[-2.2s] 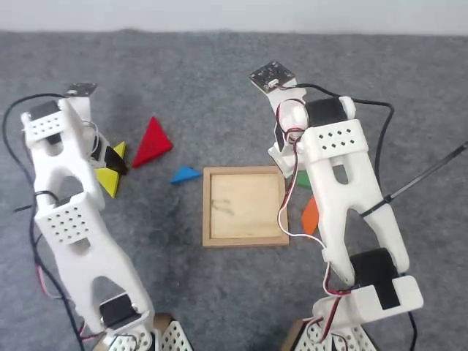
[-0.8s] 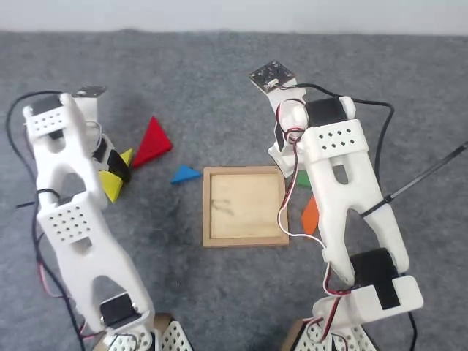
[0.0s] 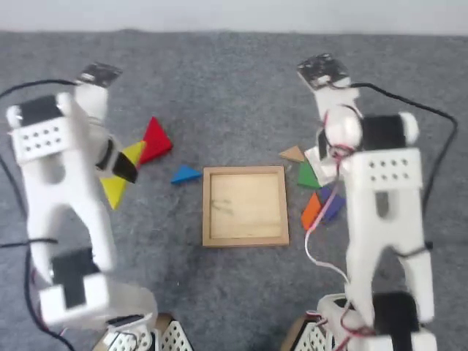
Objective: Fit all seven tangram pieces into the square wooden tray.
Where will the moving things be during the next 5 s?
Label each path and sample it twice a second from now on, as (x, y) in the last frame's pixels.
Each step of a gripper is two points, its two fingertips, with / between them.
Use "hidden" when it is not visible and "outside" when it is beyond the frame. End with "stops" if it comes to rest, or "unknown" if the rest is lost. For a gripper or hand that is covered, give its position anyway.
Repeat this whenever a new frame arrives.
large yellow triangle: (119, 171) (186, 192) (222, 185) (229, 187) (233, 187) (228, 194) (220, 195) (233, 200) (237, 198) (233, 187) (221, 185)
left gripper: (135, 180)/(107, 165) (192, 207)/(175, 183) (229, 200)/(216, 178) (235, 203)/(224, 178) (239, 203)/(229, 178) (218, 208)/(229, 182) (207, 198)/(230, 184) (219, 208)/(241, 190) (222, 206)/(243, 188) (218, 195)/(240, 176) (206, 189)/(230, 176)
right gripper: (331, 175)/(341, 172) (352, 226)/(363, 222) (347, 227)/(357, 224) (343, 227)/(354, 224) (341, 227)/(352, 224) (341, 227)/(352, 224) (349, 225)/(359, 223) stops

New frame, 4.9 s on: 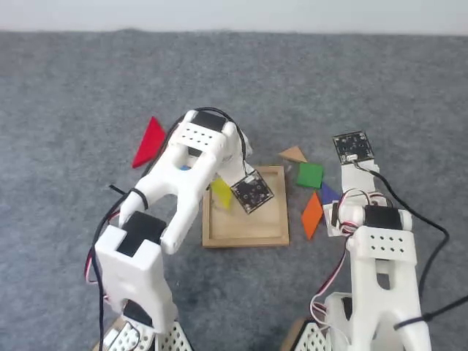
large yellow triangle: (221, 184) (221, 190) (221, 196) (222, 201) (223, 203) stops
left gripper: (206, 189)/(230, 174) (207, 192)/(232, 182) (207, 195)/(234, 191) (208, 198)/(236, 198) (209, 200)/(237, 200) (209, 202)/(238, 202) (209, 202)/(238, 202) (208, 202)/(239, 202) (207, 201)/(238, 200) (192, 198)/(221, 190) (167, 190)/(188, 171)

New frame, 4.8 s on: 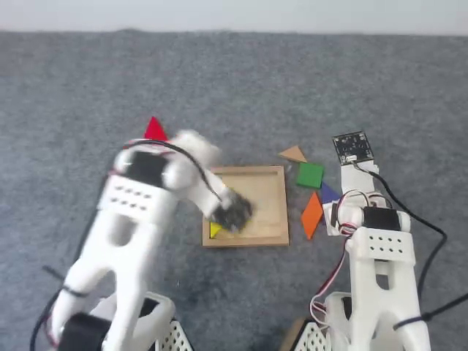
left gripper: (173, 196)/(197, 180) (159, 180)/(173, 159) (146, 165)/(148, 137) (139, 154)/(152, 133) (132, 144)/(155, 129) (129, 142)/(157, 129) (129, 146)/(157, 131) (129, 149)/(158, 133) (127, 146)/(157, 132) (126, 146)/(155, 128) (128, 146)/(159, 132)

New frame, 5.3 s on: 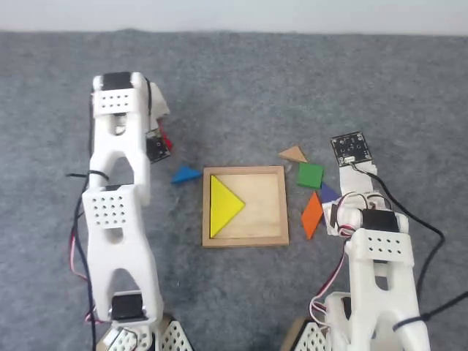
large red triangle: (152, 143) (152, 143) (152, 143) (164, 174) (172, 196) (176, 204) (175, 207) (175, 210) (174, 211) (170, 214) (155, 227)
small blue triangle: (185, 175) (185, 175) (185, 175) (185, 194) (186, 211) (186, 222) (186, 225) stops
left gripper: (129, 147)/(161, 134) (140, 150)/(171, 137) (140, 154)/(170, 143) (138, 163)/(169, 153) (141, 176)/(171, 166) (151, 193)/(178, 182) (143, 212)/(172, 199) (140, 224)/(167, 210) (158, 209)/(175, 198) (167, 199)/(175, 191) (143, 210)/(145, 199)

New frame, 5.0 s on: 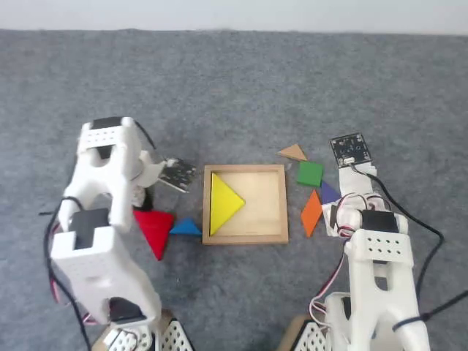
large red triangle: (155, 227) (155, 227) (155, 227) (155, 227) (155, 227) (155, 227) (155, 227) (155, 227) (155, 227) (152, 227) (137, 226)
left gripper: (143, 210)/(145, 199) (139, 238)/(140, 211) (124, 236)/(122, 217) (129, 224)/(130, 209) (135, 211)/(137, 201) (135, 220)/(141, 210) (136, 228)/(144, 218) (142, 228)/(150, 218) (156, 214)/(160, 205) (170, 218)/(172, 209) (157, 225)/(159, 216)

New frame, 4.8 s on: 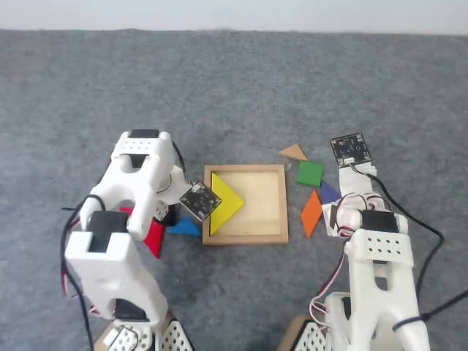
large red triangle: (148, 227) (122, 224) (107, 223) stops
left gripper: (168, 225)/(170, 216) (141, 225)/(141, 215) (121, 229)/(121, 218) (117, 246)/(120, 234) (122, 262)/(125, 250) stops
right gripper: (349, 225)/(359, 223) (349, 225)/(359, 223) (349, 223)/(359, 221) (338, 220)/(348, 218) (321, 217)/(331, 216) (318, 211)/(329, 212) (316, 204)/(327, 208) (319, 200)/(342, 200) (324, 204)/(350, 196) (326, 205)/(351, 196) (329, 206)/(352, 197)

